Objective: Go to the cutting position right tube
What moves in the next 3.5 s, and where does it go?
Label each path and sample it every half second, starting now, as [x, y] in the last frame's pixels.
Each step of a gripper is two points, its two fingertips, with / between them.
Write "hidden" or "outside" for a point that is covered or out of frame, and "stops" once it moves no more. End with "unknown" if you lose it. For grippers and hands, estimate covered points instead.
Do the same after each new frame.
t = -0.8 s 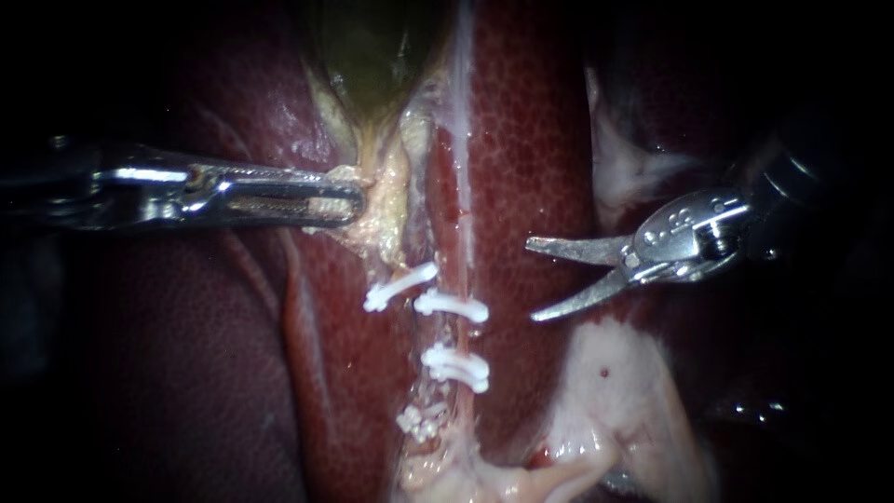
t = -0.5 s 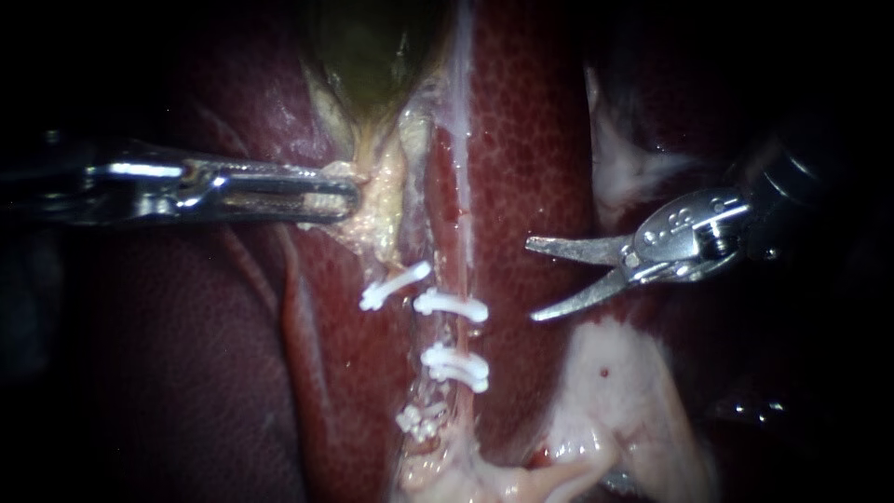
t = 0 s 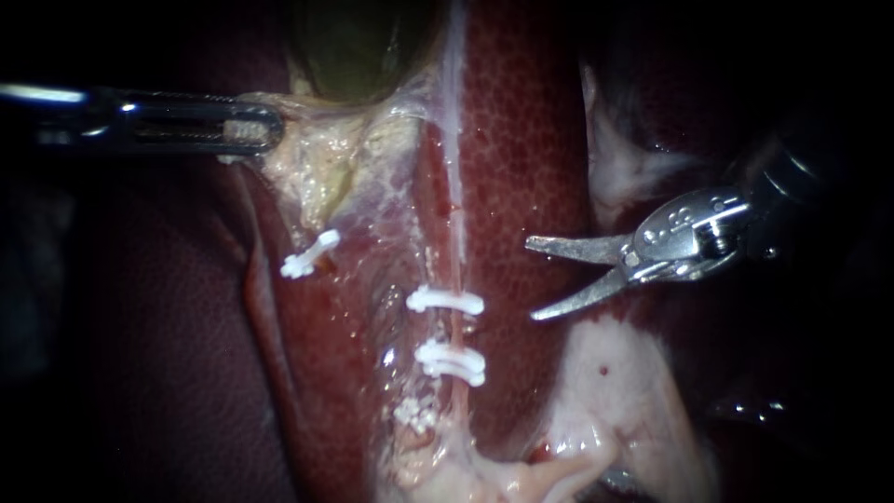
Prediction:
thin pink tube with white clips: [455, 319] [455, 319] [455, 319] [455, 319] [455, 319] [454, 319] [446, 322] [434, 328]
right gripper: [525, 242]/[532, 316] [522, 239]/[524, 313] [505, 278]/[497, 342] [480, 311]/[474, 373] [465, 321]/[458, 378] [449, 325]/[442, 380] [430, 331]/[429, 386] [404, 335]/[410, 389]

